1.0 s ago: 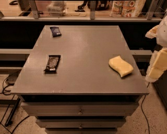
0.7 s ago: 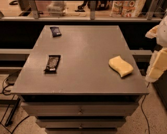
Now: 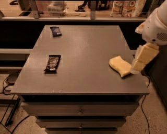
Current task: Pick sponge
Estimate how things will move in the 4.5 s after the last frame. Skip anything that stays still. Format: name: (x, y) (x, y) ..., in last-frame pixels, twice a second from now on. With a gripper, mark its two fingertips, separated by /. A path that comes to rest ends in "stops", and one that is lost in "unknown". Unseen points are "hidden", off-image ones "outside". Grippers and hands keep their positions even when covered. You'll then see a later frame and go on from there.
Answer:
yellow sponge: (121, 66) (121, 66) (121, 66) (121, 66) (121, 66) (121, 66) (121, 66) (119, 61) (115, 45) (115, 30)
robot gripper: (134, 72)/(136, 31) (122, 70)/(127, 35) (121, 71)/(126, 38) (117, 73)/(124, 44) (114, 76)/(123, 50) (115, 74)/(123, 54) (116, 72)/(122, 57) (115, 66)/(120, 54) (111, 52)/(116, 38) (111, 38)/(116, 22)

